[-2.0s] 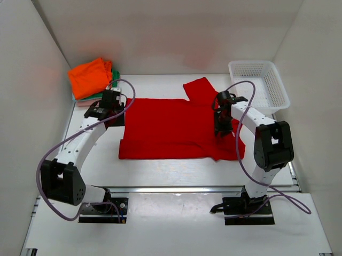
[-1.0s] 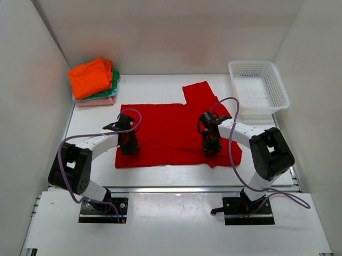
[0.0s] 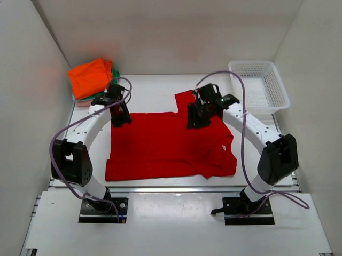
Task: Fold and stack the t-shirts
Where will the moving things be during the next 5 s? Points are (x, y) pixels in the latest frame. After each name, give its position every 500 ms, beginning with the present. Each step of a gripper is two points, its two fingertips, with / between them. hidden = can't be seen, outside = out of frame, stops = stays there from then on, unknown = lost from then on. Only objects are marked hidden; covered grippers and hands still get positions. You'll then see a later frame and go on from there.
red t-shirt: (172, 141) (172, 141) (172, 141) (172, 141) (172, 141) (172, 141) (172, 141) (172, 140) (173, 143) (171, 150) (170, 153)
robot's left gripper: (121, 126)/(129, 123) (109, 121)/(117, 118) (108, 115)/(115, 112) (113, 114)/(113, 114) (117, 113)/(117, 113) (117, 113)/(117, 113) (118, 112)/(118, 112) (118, 112)/(118, 112) (113, 118)/(113, 118) (110, 132)/(110, 132) (109, 142)/(109, 142)
robot's right gripper: (188, 129)/(193, 129) (198, 107)/(202, 108) (199, 106)/(204, 106) (198, 103)/(204, 104) (204, 99)/(211, 100) (199, 99)/(205, 100) (199, 99)/(199, 99) (203, 95)/(203, 95) (206, 96)/(206, 96) (210, 119)/(210, 119) (214, 137)/(214, 137)

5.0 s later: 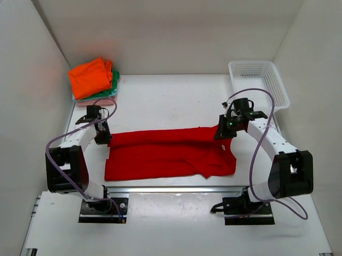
red t-shirt: (170, 154) (170, 154) (170, 155) (170, 155) (170, 156) (170, 156) (168, 153) (164, 144) (164, 138) (164, 139) (167, 132)
robot's left gripper: (109, 142)/(109, 142) (110, 147)/(110, 147) (106, 146)/(106, 146) (107, 151)/(107, 151) (99, 152)/(107, 149) (124, 133)/(126, 133) (139, 152)/(140, 151) (155, 160)/(155, 160) (157, 119)/(159, 118) (167, 107)/(169, 106) (168, 99)/(169, 98)
robot's right gripper: (214, 138)/(214, 138) (216, 147)/(216, 147) (217, 146)/(217, 146) (218, 152)/(218, 152) (218, 157)/(218, 157) (218, 151)/(221, 152) (208, 149)/(208, 149) (179, 97)/(182, 98) (189, 111)/(190, 111) (168, 163)/(168, 163) (181, 162)/(181, 162)

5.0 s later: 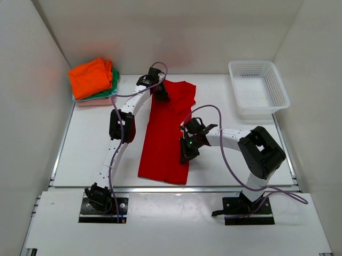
red t-shirt: (167, 132) (168, 130) (168, 130) (168, 129) (168, 129) (168, 129) (168, 128) (167, 124) (167, 118) (167, 115) (168, 113)
robot's left gripper: (168, 99)/(169, 98) (164, 92)/(166, 90) (145, 132)/(149, 130) (139, 176)/(145, 173) (138, 174)/(144, 171) (145, 173)/(145, 173) (143, 176)/(143, 176) (146, 154)/(146, 154) (146, 132)/(146, 132) (146, 122)/(146, 122) (148, 113)/(148, 113)
robot's right gripper: (181, 162)/(181, 162) (184, 150)/(184, 150) (190, 154)/(194, 154) (192, 179)/(197, 180) (187, 178)/(192, 181) (189, 178)/(190, 179) (192, 181)/(192, 181) (185, 159)/(185, 159) (188, 134)/(188, 134) (188, 122)/(188, 122) (189, 113)/(189, 113)

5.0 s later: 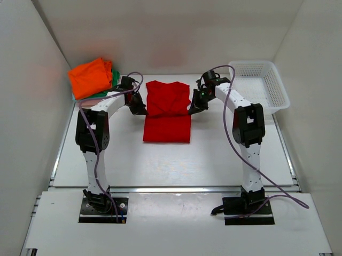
red t-shirt: (168, 113) (168, 113) (168, 113) (168, 113) (168, 113) (168, 113) (166, 126) (169, 139) (172, 136) (172, 129) (173, 125)
robot's left gripper: (148, 113)/(148, 113) (143, 108)/(146, 106) (142, 134)/(148, 129) (146, 139)/(152, 134) (142, 145)/(149, 140) (145, 143)/(149, 139) (146, 149)/(146, 149) (143, 170)/(143, 170) (145, 147)/(145, 147) (148, 124)/(148, 124) (142, 111)/(147, 104)
robot's right gripper: (189, 113)/(189, 113) (189, 112)/(194, 113) (190, 132)/(196, 134) (184, 143)/(190, 147) (184, 141)/(190, 145) (184, 139)/(189, 143) (188, 148)/(188, 148) (193, 178)/(193, 178) (195, 152)/(195, 152) (196, 127)/(196, 127) (190, 101)/(195, 105)

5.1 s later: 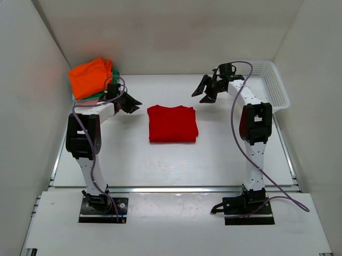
red t-shirt: (173, 124) (173, 124) (173, 124) (172, 125) (155, 112) (133, 89) (123, 75) (103, 69) (95, 66) (91, 69) (92, 73)
robot's left gripper: (139, 107)/(142, 102) (144, 123)/(151, 119) (147, 126)/(159, 125) (155, 124)/(155, 124) (137, 109)/(138, 109) (125, 76)/(126, 76) (109, 60)/(111, 60) (89, 58)/(90, 57) (75, 54)/(77, 53) (68, 63)/(69, 62) (68, 72)/(83, 65)
robot's right gripper: (192, 96)/(198, 101) (200, 107)/(208, 111) (209, 115)/(217, 120) (212, 113)/(220, 118) (215, 111)/(222, 117) (208, 112)/(215, 117) (205, 114)/(211, 119) (200, 112)/(206, 117) (197, 107)/(203, 112) (193, 105)/(199, 110) (192, 107)/(198, 111)

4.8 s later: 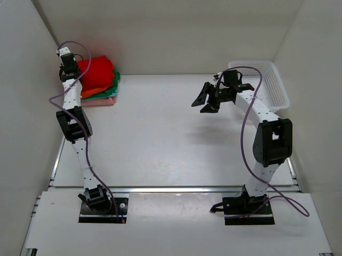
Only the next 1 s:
robot's left gripper: (71, 74)/(75, 72) (84, 66)/(99, 57) (124, 127)/(140, 121)
robot's right gripper: (192, 106)/(199, 110) (194, 106)/(201, 110) (202, 124)/(210, 126)

